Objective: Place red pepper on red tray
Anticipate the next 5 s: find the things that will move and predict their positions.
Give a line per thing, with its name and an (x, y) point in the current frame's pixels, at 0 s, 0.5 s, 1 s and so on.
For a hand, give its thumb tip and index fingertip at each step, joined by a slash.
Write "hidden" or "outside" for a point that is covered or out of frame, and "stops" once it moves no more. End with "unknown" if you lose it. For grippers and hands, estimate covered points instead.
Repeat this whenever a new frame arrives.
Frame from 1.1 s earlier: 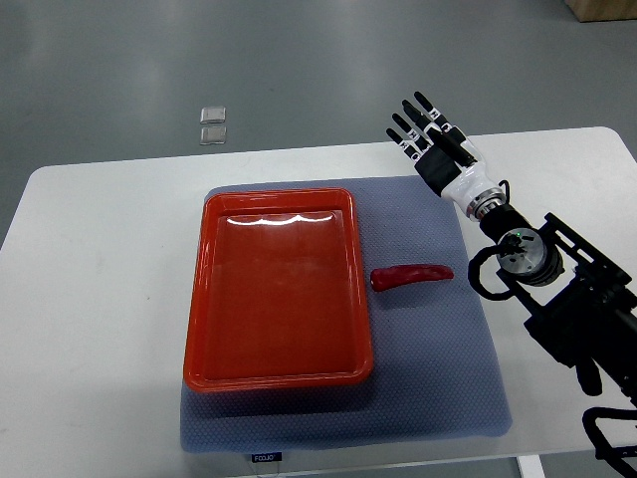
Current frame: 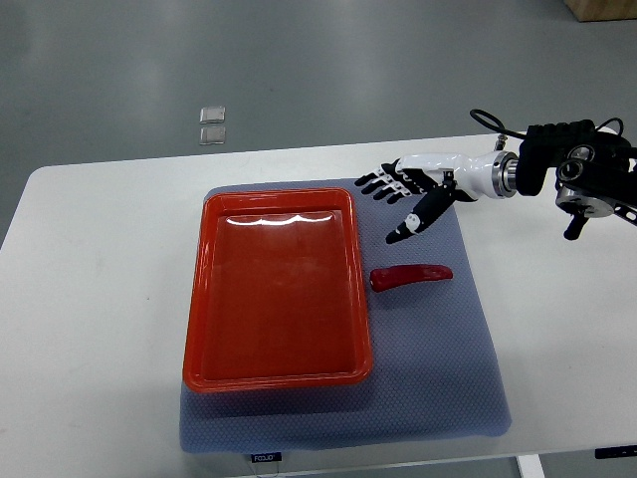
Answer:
red pepper: (410, 276) (410, 276) (410, 276) (410, 278) (411, 280) (411, 284) (411, 262) (376, 238) (289, 261) (261, 272) (266, 274)
black and white robot hand: (389, 239)/(356, 183) (414, 274)/(373, 223) (417, 290)/(381, 236) (419, 291)/(386, 249) (420, 292)/(391, 263) (417, 297)/(391, 274) (416, 272)/(393, 253) (381, 247)/(358, 228) (297, 268)/(273, 250) (269, 281)/(247, 263) (274, 281)/(250, 261)

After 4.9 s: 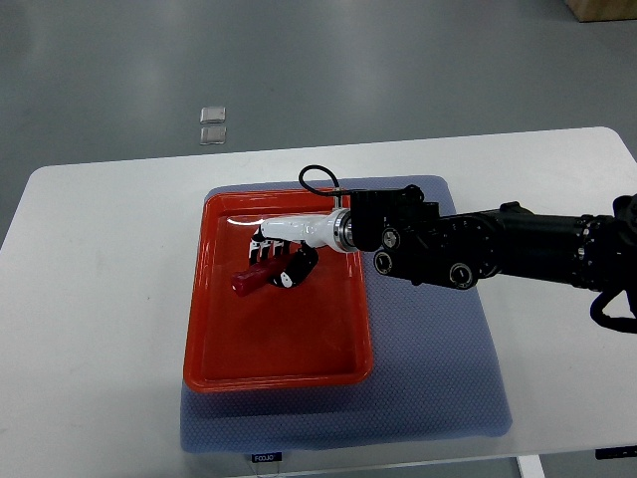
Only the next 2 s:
red pepper: (265, 272) (270, 284) stops
black and white robot hand: (273, 280)/(252, 262) (281, 288)/(244, 260) (267, 203)/(246, 162) (372, 115)/(362, 73) (417, 123)/(411, 85)

